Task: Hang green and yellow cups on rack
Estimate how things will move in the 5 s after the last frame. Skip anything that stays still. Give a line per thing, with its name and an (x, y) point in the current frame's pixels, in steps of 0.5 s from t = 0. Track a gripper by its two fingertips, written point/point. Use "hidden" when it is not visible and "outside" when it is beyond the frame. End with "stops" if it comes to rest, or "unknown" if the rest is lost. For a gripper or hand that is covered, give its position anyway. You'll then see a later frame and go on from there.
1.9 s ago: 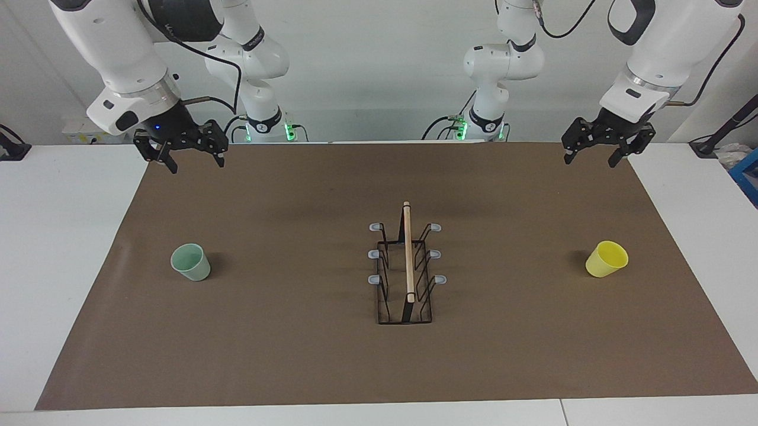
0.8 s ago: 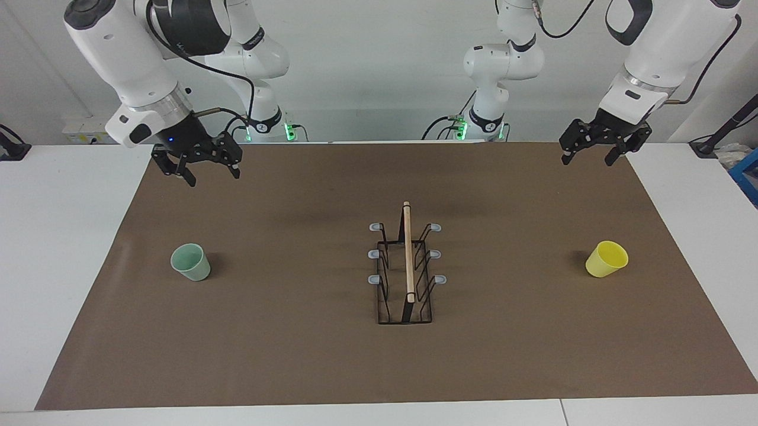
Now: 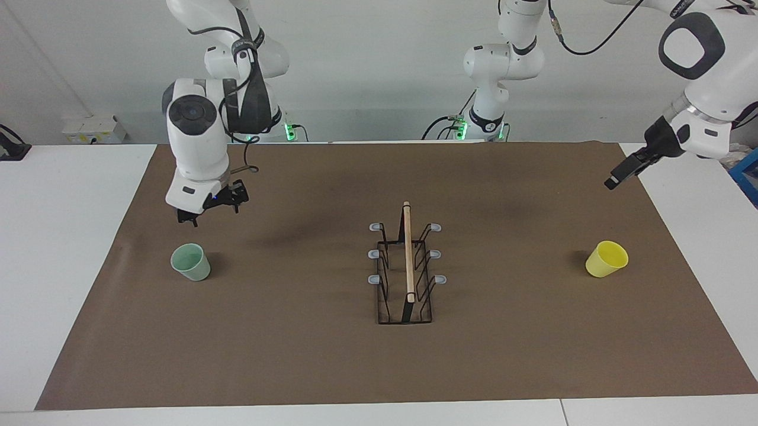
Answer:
green cup: (191, 262) (191, 262) (191, 262) (191, 262) (191, 262) (189, 261) (186, 260) (179, 259) (165, 257) (144, 240) (154, 224)
robot's left gripper: (616, 192)/(637, 177) (640, 244)/(645, 218) (661, 277)/(650, 248) (664, 284)/(644, 256) (654, 276)/(628, 251) (632, 270)/(603, 247) (620, 274)/(590, 255) (614, 278)/(583, 259) (610, 281)/(587, 268) (623, 280)/(599, 267) (622, 275)/(600, 259)
robot's right gripper: (198, 226)/(234, 213) (182, 248)/(206, 223) (196, 267)/(205, 238) (212, 280)/(212, 250) (219, 277)/(215, 248) (207, 276)/(202, 248) (190, 281)/(185, 254) (179, 281)/(174, 261) (171, 279)/(167, 262) (145, 261)/(147, 241) (181, 245)/(191, 227)

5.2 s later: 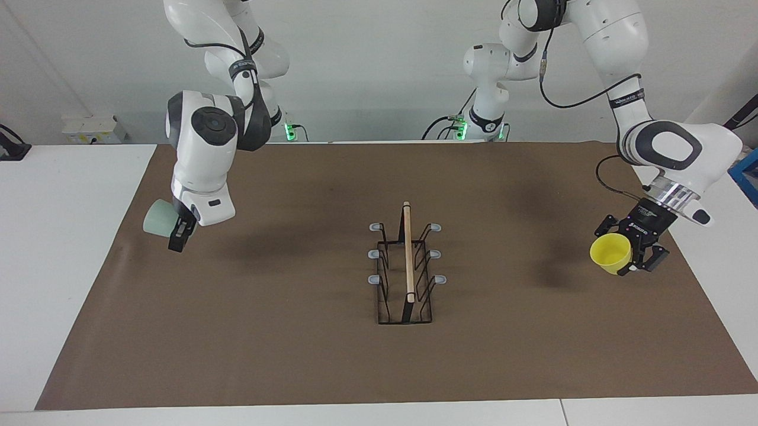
green cup: (165, 219) (239, 195) (258, 192) (265, 193) (297, 193) (345, 209) (365, 214) (374, 223) (377, 230) (377, 237) (378, 238)
yellow cup: (612, 253) (585, 227) (553, 217) (527, 222) (483, 232) (463, 230) (454, 230) (441, 229) (434, 234) stops
robot's left gripper: (625, 270)/(604, 254) (593, 249)/(584, 233) (547, 237)/(553, 224) (501, 245)/(516, 238) (468, 243)/(487, 242) (454, 242)/(472, 243) (447, 245)/(466, 245) (432, 242)/(451, 242) (430, 236)/(450, 232) (423, 231)/(450, 226) (433, 226)/(464, 219)
robot's right gripper: (195, 241)/(207, 223) (240, 219)/(256, 201) (268, 216)/(285, 195) (278, 207)/(297, 186) (311, 211)/(329, 190) (347, 224)/(363, 205) (368, 222)/(383, 205) (373, 232)/(388, 214) (379, 244)/(392, 227) (370, 249)/(391, 224) (359, 248)/(384, 223)

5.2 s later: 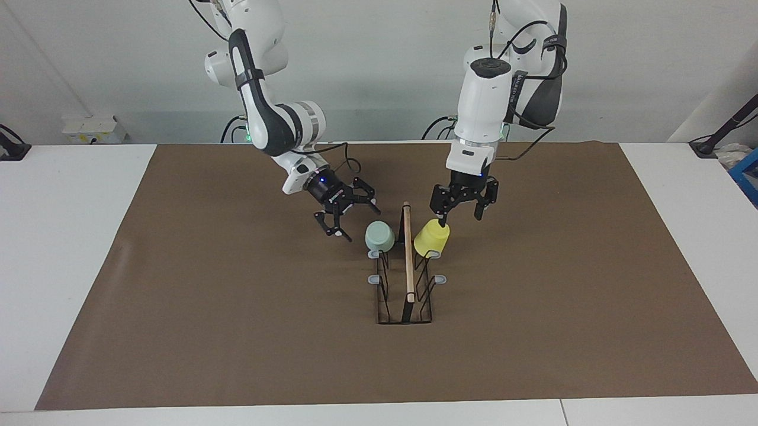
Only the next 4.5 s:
robot's left gripper: (444, 226)/(476, 219) (488, 220)/(525, 215) (531, 206)/(570, 207) (553, 199)/(593, 203) (564, 196)/(605, 202) (576, 191)/(617, 197) (579, 187)/(619, 193) (584, 180)/(625, 184) (588, 177)/(630, 181) (591, 175)/(631, 176)
robot's right gripper: (354, 241)/(380, 216) (347, 227)/(376, 202) (321, 233)/(350, 210) (285, 240)/(308, 213) (250, 237)/(271, 207) (229, 222)/(251, 192) (221, 218)/(245, 189) (180, 203)/(214, 178) (162, 184)/(202, 168) (163, 180)/(206, 168)

